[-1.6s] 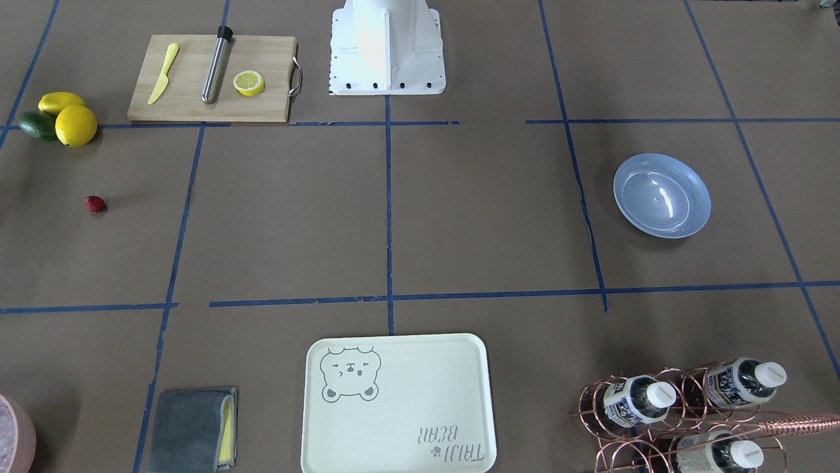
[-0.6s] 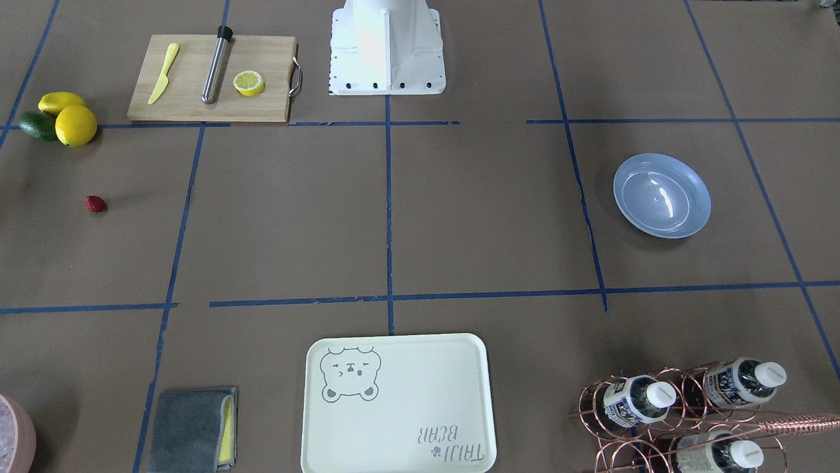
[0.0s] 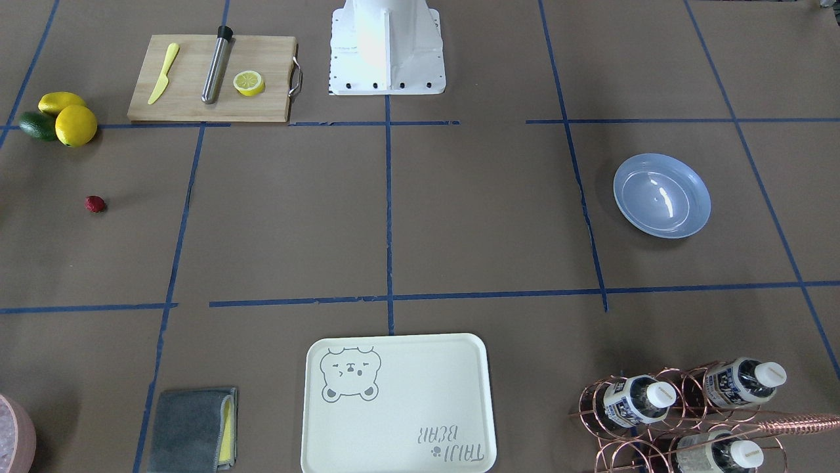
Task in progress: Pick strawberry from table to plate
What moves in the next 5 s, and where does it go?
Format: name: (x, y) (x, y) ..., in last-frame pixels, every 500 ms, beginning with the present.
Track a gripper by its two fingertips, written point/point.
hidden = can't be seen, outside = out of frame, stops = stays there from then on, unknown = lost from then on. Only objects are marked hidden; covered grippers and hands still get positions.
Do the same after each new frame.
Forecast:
light blue plate: (661, 196) (661, 196) (661, 196) (661, 196) (654, 191) (645, 185) (628, 176) (592, 160) (516, 150) (392, 155) (388, 173)
robot's left gripper: outside (828, 178)/(787, 156) (760, 195)/(723, 177) (730, 203)/(694, 191) (721, 202)/(687, 192) (702, 200)/(696, 199) (673, 179)/(671, 178) (629, 164)/(627, 163) (497, 156)/(495, 156) (433, 167)/(432, 167) (426, 195)/(424, 195)

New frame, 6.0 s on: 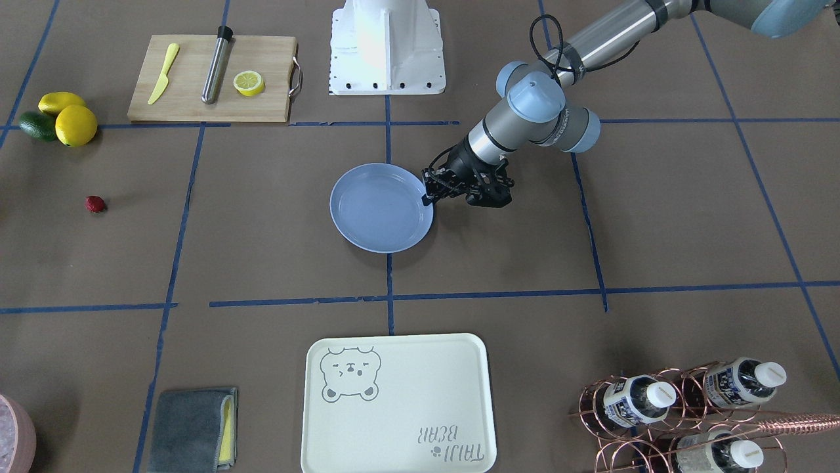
small red strawberry: (96, 204) (96, 204) (96, 204) (96, 204) (96, 204) (98, 201) (101, 198) (103, 195) (203, 184) (314, 173) (340, 183)
robot's left gripper: (427, 204)/(425, 204) (430, 202)/(423, 201) (441, 191)/(416, 188) (446, 181)/(420, 175) (448, 182)/(421, 176) (449, 182)/(422, 176) (449, 181)/(421, 175) (450, 173)/(422, 165) (526, 165)/(498, 153) (679, 169)/(646, 154) (771, 153)/(732, 137)
robot's right gripper: outside outside (8, 156)/outside (99, 177)/(55, 180) (124, 192)/(80, 191) (123, 203)/(82, 201) (110, 207)/(94, 206) (134, 193)/(119, 194) (233, 191)/(220, 191) (347, 177)/(333, 176) (395, 202)/(380, 198)

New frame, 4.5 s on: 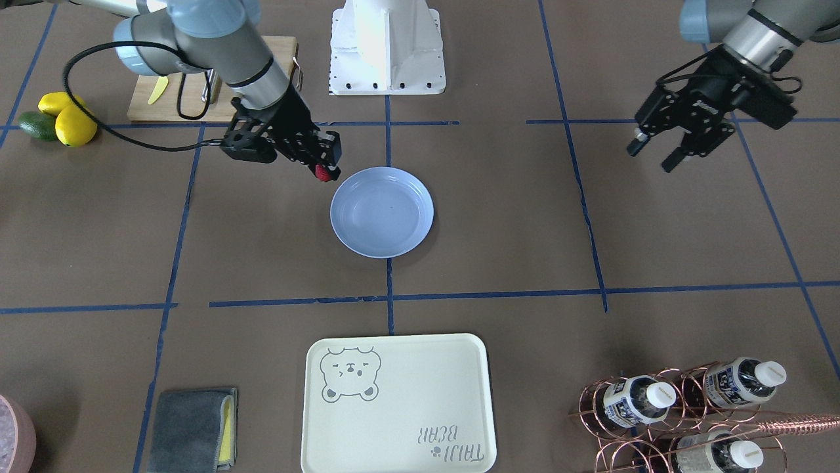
small red strawberry: (323, 172) (341, 184) (360, 197) (378, 209) stops
robot's left gripper: (691, 168)/(658, 153) (774, 152)/(734, 136) (782, 150)/(741, 134) (781, 150)/(741, 133) (782, 151)/(741, 134) (782, 151)/(741, 134) (782, 151)/(742, 135) (795, 159)/(752, 142) outside/(793, 156) outside/(796, 142) outside/(792, 116)
robot's right gripper: (354, 179)/(339, 177) (395, 203)/(381, 200) (395, 214)/(381, 211) (392, 216)/(378, 212) (405, 215)/(368, 204) (414, 205)/(374, 195) (345, 172)/(304, 162) (183, 164)/(138, 155) outside outside outside

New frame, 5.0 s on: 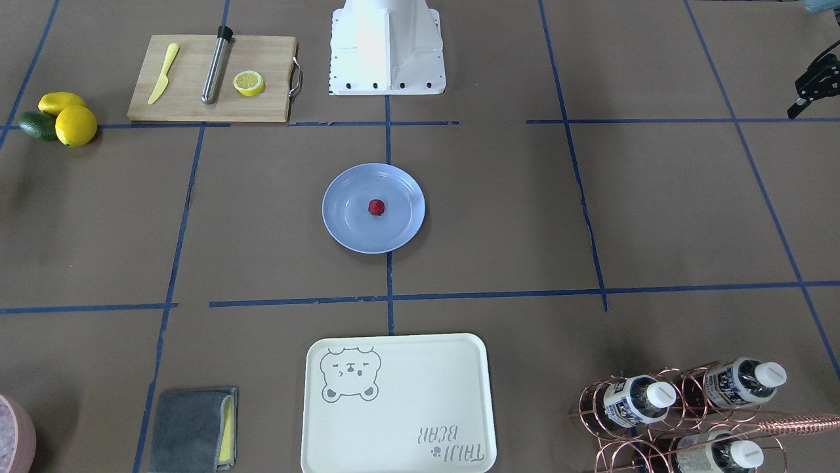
robot's left gripper: outside/(792, 116) outside/(802, 114) outside/(804, 112) outside/(803, 109) outside/(807, 117) outside/(809, 120) outside outside outside outside outside

